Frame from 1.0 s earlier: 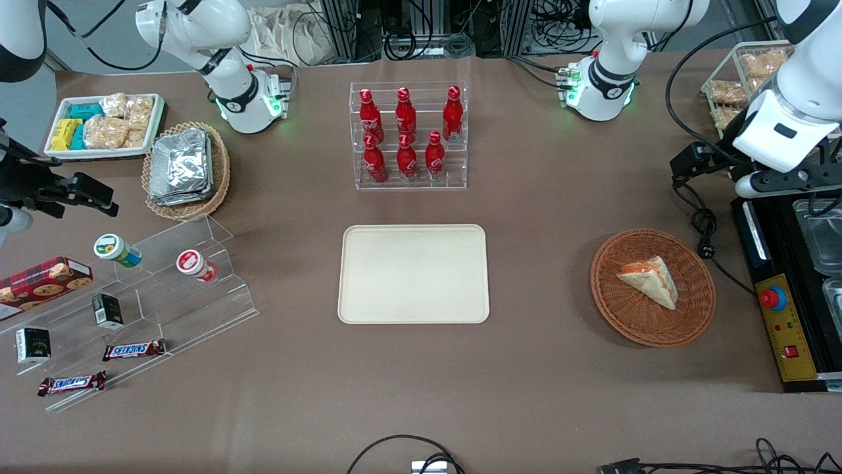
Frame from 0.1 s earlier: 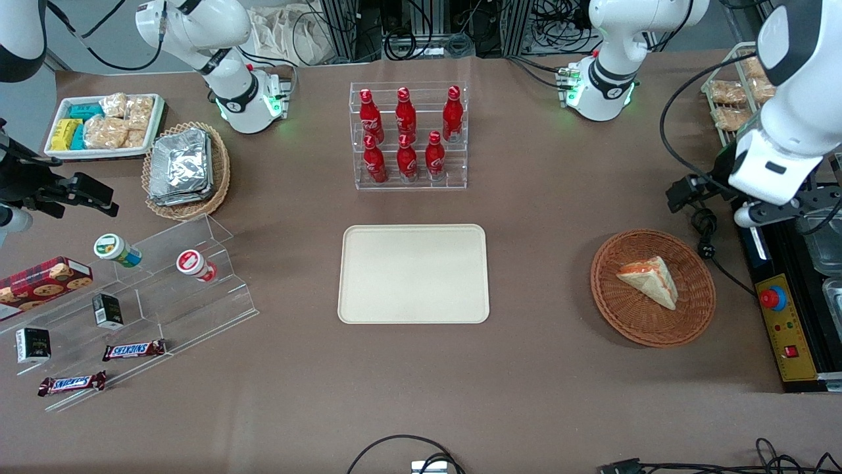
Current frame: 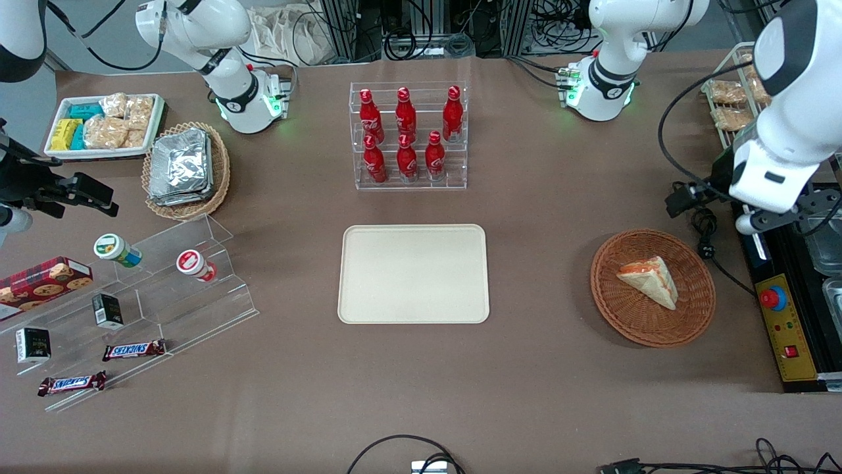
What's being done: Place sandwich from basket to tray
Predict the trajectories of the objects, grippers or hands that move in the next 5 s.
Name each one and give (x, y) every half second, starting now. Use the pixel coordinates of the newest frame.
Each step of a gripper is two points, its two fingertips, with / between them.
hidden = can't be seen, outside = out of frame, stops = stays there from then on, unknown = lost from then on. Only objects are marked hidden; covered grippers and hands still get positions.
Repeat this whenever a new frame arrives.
triangular sandwich: (650, 280) (650, 280) (650, 280) (650, 280) (650, 280) (653, 282) (660, 287) (632, 273) (600, 258) (533, 263) (489, 283)
gripper: (671, 214)/(716, 198) (658, 263)/(686, 236) (663, 284)/(685, 255) (653, 292)/(673, 263) (644, 288)/(662, 261) (642, 285)/(654, 266) (652, 281)/(661, 273) (677, 255)/(685, 253) (601, 231)/(611, 232) (525, 231)/(534, 232) (484, 259)/(492, 259)

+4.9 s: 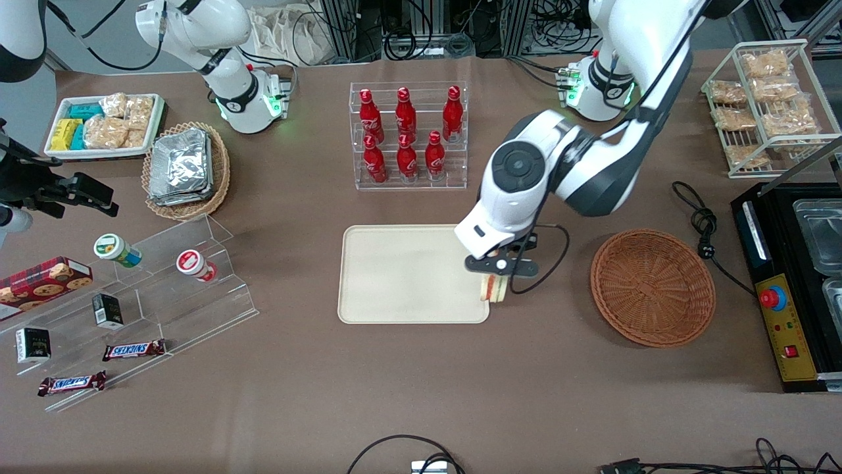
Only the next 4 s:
triangular sandwich: (495, 279) (475, 291) stops
gripper: (494, 251)/(502, 252) (476, 270)/(483, 270) (466, 273)/(472, 273) (459, 277)/(477, 277) (453, 283)/(491, 282) (520, 289)/(563, 286) (644, 248)/(693, 244) (667, 192)/(717, 186) (669, 191)/(720, 187)

